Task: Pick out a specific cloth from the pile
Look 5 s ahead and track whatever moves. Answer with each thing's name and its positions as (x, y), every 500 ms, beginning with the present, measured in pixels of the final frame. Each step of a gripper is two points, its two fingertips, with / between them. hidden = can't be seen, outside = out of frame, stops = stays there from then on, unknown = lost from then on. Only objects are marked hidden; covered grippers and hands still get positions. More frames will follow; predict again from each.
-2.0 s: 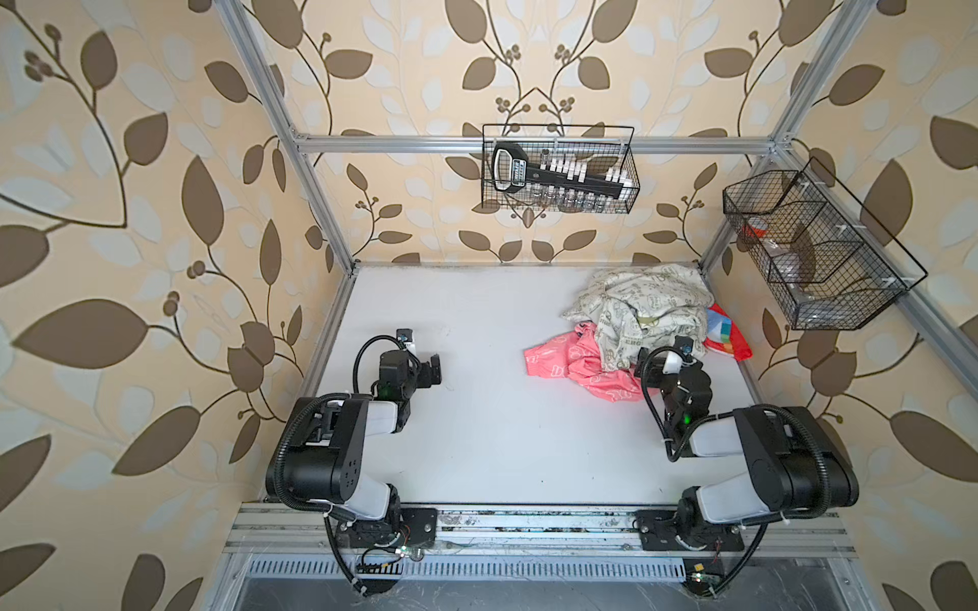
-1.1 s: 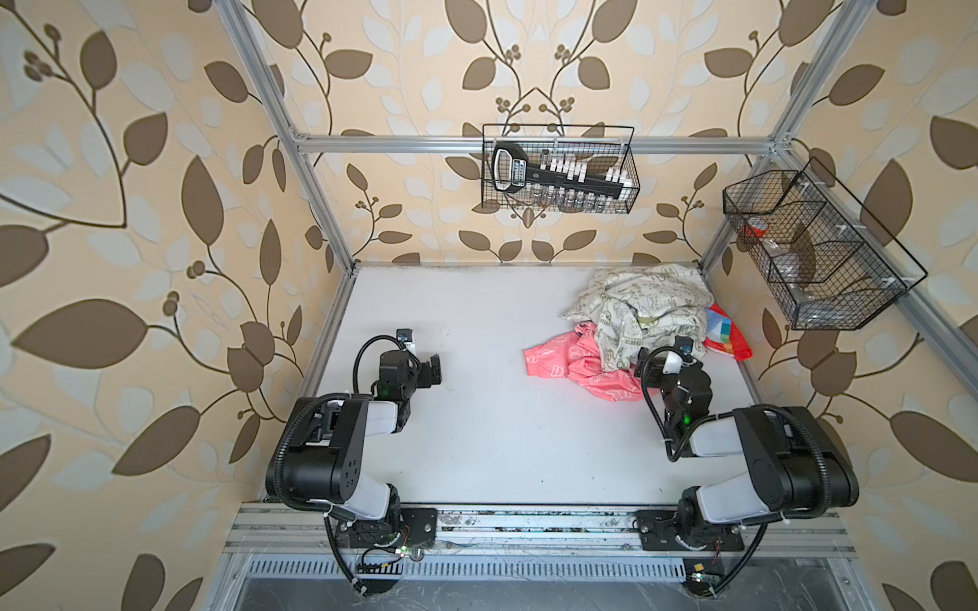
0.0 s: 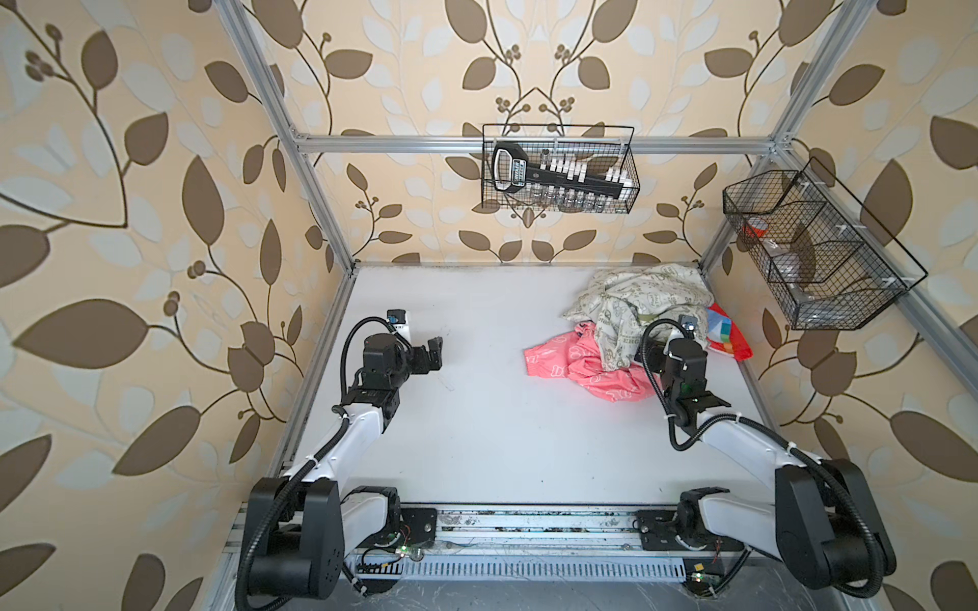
pink cloth: (591, 362) (591, 362) (591, 362) (591, 362) (591, 362) (590, 363) (593, 356) (603, 337) (587, 324) (569, 310) (508, 296)
cream patterned cloth: (643, 312) (643, 312) (643, 312) (643, 312) (643, 312) (643, 311) (647, 311) (659, 313) (664, 326) (654, 328) (645, 324)
left gripper: (408, 335)/(440, 338) (460, 338)/(487, 351) (487, 360)/(504, 380) (490, 365)/(505, 387) stops
right gripper: (642, 341)/(672, 339) (651, 331)/(683, 328) (605, 354)/(634, 350) (575, 380)/(599, 372) (557, 371)/(577, 362) (553, 368)/(566, 358) (563, 347)/(567, 344) (582, 307)/(586, 304) (600, 277)/(605, 274) (591, 243)/(596, 240) (486, 214)/(489, 209)

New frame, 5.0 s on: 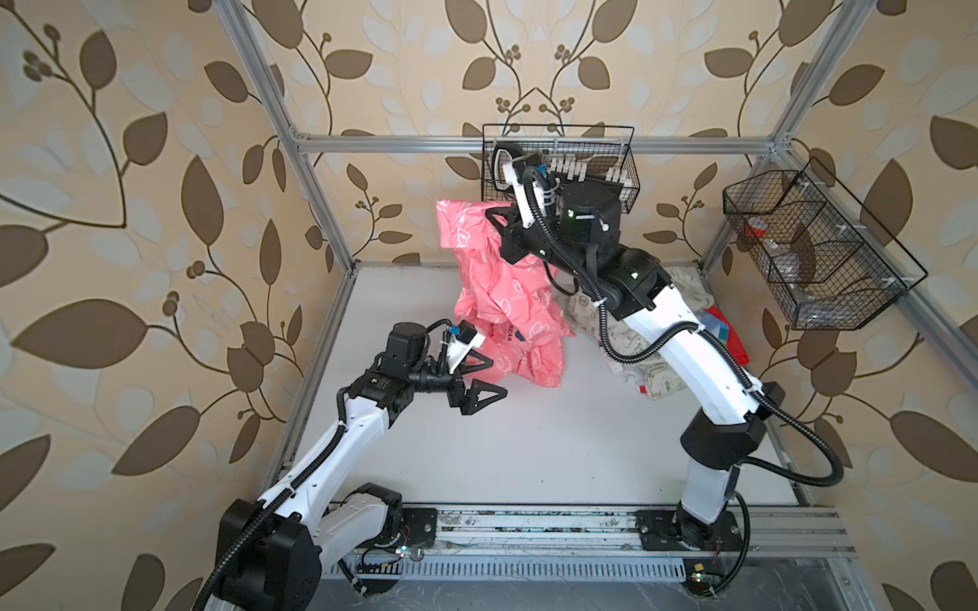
pink cloth: (507, 296) (483, 318) (461, 362) (432, 377) (424, 358) (428, 348) (425, 356) stops
left gripper: (494, 362)/(507, 393) (494, 362)/(509, 393) (494, 362)/(509, 394) (494, 362)/(509, 395) (494, 362)/(509, 396) (492, 363)/(508, 396) (493, 364)/(509, 396) (484, 358)/(503, 385) (456, 345)/(483, 360) (416, 348)/(445, 351) (402, 351)/(431, 351)
right gripper: (486, 214)/(489, 209) (501, 270)/(504, 266) (488, 336)/(489, 332) (466, 348)/(468, 343) (474, 331)/(475, 326) (477, 341)/(480, 336) (465, 375)/(463, 361) (495, 364)/(500, 346) (564, 324)/(589, 317) (617, 325)/(649, 322) (640, 348)/(671, 347)

